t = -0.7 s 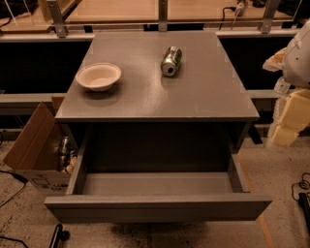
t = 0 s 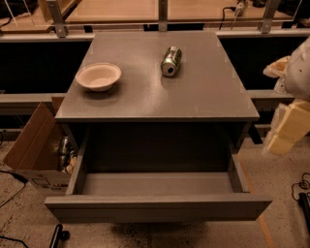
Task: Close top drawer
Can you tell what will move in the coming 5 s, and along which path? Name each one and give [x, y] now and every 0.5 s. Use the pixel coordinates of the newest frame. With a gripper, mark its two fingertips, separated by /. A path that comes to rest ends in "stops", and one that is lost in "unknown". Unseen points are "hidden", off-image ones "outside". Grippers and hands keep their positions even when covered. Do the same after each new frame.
robot gripper with cream fingers: [264, 72]/[267, 154] [262, 107]/[263, 161] [260, 143]/[259, 167] [255, 169]/[254, 174] [247, 178]/[246, 182] [239, 186]/[238, 189] [229, 196]/[228, 199] [221, 205]/[220, 208] [216, 208]/[215, 211] [209, 211]/[208, 214] [198, 211]/[197, 214]

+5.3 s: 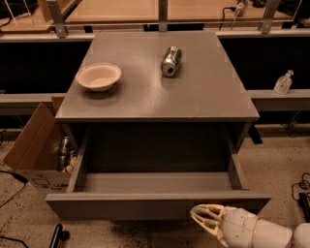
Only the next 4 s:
gray top drawer: [158, 178] [158, 169] [158, 163] [157, 152] [157, 148] [157, 140] stops
robot gripper with cream fingers: [192, 210]/[191, 213] [192, 202]/[191, 205] [189, 187]/[188, 190] [188, 177]/[187, 179] [182, 164]/[181, 167] [179, 153]/[178, 156] stops

